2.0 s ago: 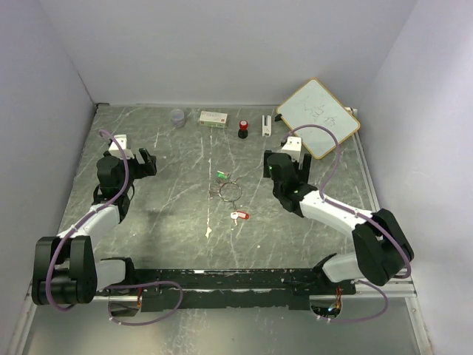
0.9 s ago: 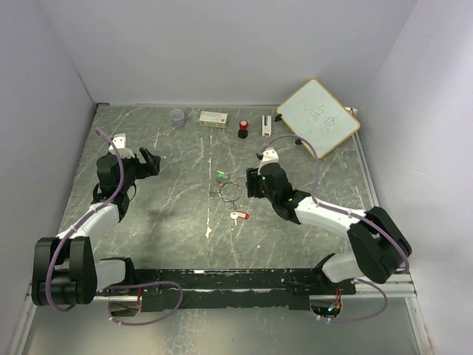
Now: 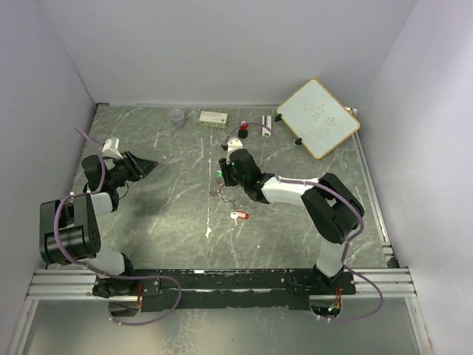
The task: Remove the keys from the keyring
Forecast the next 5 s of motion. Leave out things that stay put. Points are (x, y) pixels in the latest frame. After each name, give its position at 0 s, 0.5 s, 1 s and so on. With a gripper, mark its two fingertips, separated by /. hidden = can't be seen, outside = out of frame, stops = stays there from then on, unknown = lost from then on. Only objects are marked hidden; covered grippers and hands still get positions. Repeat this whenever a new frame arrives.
large metal keyring: (230, 192) (230, 192) (230, 192) (230, 192) (230, 191) hidden (229, 158) (226, 160) (225, 160) (222, 159) (219, 159)
key with red tag: (239, 215) (239, 215) (239, 215) (239, 215) (239, 214) hidden hidden (224, 173) (221, 165) (223, 168) (225, 174)
key with green tag: (222, 175) (222, 175) (222, 175) (222, 175) (221, 174) hidden hidden (218, 152) stops
robot's left gripper: (153, 164)/(157, 163) (145, 156)/(152, 157) (150, 157)/(153, 157) (150, 157)/(153, 157) (151, 157)/(152, 157) (155, 157)/(155, 157) (186, 152)/(186, 152) (210, 162)/(211, 164) (216, 163)/(218, 167) (207, 163)/(212, 170) (208, 163)/(213, 169)
robot's right gripper: (223, 174)/(229, 171) (223, 176)/(230, 173) (224, 176)/(230, 174) (226, 178)/(230, 176) (227, 177)/(228, 177) (228, 157)/(229, 157) (223, 144)/(223, 143) (220, 145)/(221, 144) (218, 144)/(218, 143) stops

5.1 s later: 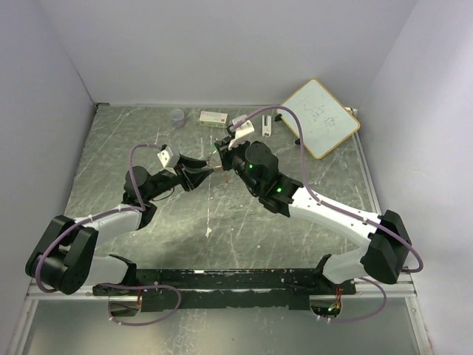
large metal keyring: (219, 159) (216, 159) (214, 158) (213, 147) (200, 137) (198, 136) (204, 143) (205, 146) stops
key with red tag: (225, 176) (223, 174) (218, 170) (214, 169) (208, 163) (209, 161) (212, 172) stops
key with green tag: (217, 149) (214, 151) (212, 152) hidden hidden (210, 159) (214, 176) (213, 179) (211, 180) hidden hidden
robot's left gripper: (209, 163)/(213, 169) (211, 162)/(215, 168) (213, 164)/(213, 164) (206, 145)/(206, 145) (180, 132)/(180, 132) (188, 134)/(188, 134) (195, 141)/(195, 141) stops
robot's right gripper: (216, 142)/(217, 142) (213, 143)/(214, 143) (212, 144)/(213, 144) (229, 142)/(232, 141) (227, 159)/(251, 152) (222, 171)/(244, 161) (218, 165)/(238, 154) (217, 166)/(232, 156) (213, 170)/(224, 162) (208, 173)/(218, 164) (206, 170)/(213, 165)

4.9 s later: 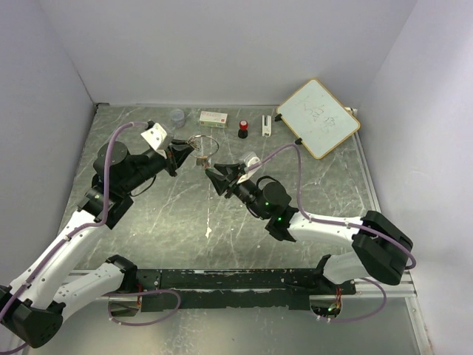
large metal keyring: (204, 146) (204, 146) (202, 146) hidden (220, 163) (217, 164) (214, 167) (213, 172) (213, 175) stops
key with red tag: (209, 173) (208, 170) (208, 168) hidden (207, 178) (198, 182) (193, 188) (204, 196) (218, 198) (197, 199) hidden
robot's left gripper: (195, 144)/(195, 144) (195, 145)/(195, 145) (194, 144)/(194, 144) (185, 138)/(195, 145) (189, 144)/(199, 151) (194, 146)/(205, 156) (199, 149)/(209, 160) (199, 155)/(209, 167) (202, 155)/(211, 169) stops
robot's right gripper: (207, 170)/(214, 165) (206, 170)/(210, 166) (207, 168)/(208, 168) (225, 159)/(226, 159) (227, 147)/(228, 146) (223, 150)/(224, 150) (214, 156)/(215, 155) (212, 158)/(213, 157) (210, 160)/(211, 159) stops

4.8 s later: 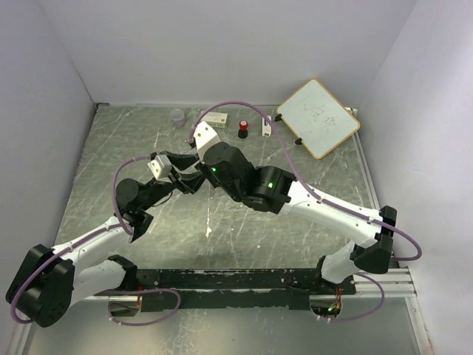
key with red tag: hidden (218, 195) (204, 197) (202, 198) (199, 198) (196, 197) (200, 197) (201, 195) (206, 195) (203, 195) (198, 194)

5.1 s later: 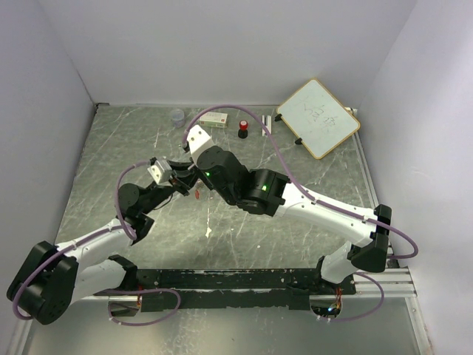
large metal keyring: (205, 177) (205, 177) (205, 178) (205, 178) (203, 178) (198, 175) (191, 169) (205, 169) (223, 169) hidden (212, 172)
key with red tag: (197, 193) (197, 193) (203, 195) (199, 194) (197, 194) (193, 195) (184, 191) (193, 191) hidden hidden (183, 201)
robot's left gripper: (205, 162)/(207, 163) (204, 161)/(207, 165) (206, 164)/(207, 164) (204, 163)/(204, 163) (202, 162)/(202, 162) (196, 161)/(196, 161) (189, 158)/(189, 158) (193, 157)/(193, 157) (195, 159)/(203, 168) (198, 158)/(209, 173) (202, 160)/(211, 173)
robot's right gripper: (204, 163)/(205, 163) (204, 164)/(205, 163) (204, 164)/(205, 163) (206, 166)/(207, 166) (206, 170)/(206, 169) (201, 169)/(201, 168) (212, 167)/(213, 167) (217, 161)/(218, 160) (219, 156)/(220, 155) (217, 160)/(218, 159) (216, 161)/(216, 160)

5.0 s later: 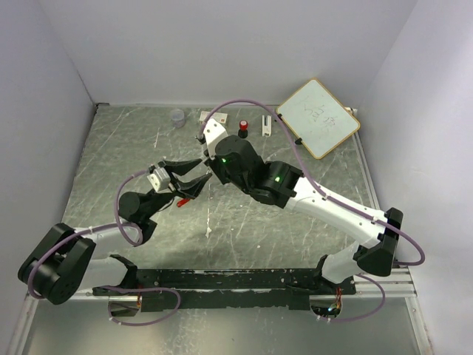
key with red tag: (183, 201) hidden (228, 190) (208, 198) (198, 198) (199, 199) (202, 202) (202, 201) (208, 202) stops
robot's left gripper: (202, 160)/(212, 173) (206, 164)/(213, 174) (209, 164)/(214, 172) (212, 167)/(216, 173) (214, 169)/(217, 175) (214, 170)/(216, 172) (214, 169)/(216, 173) stops

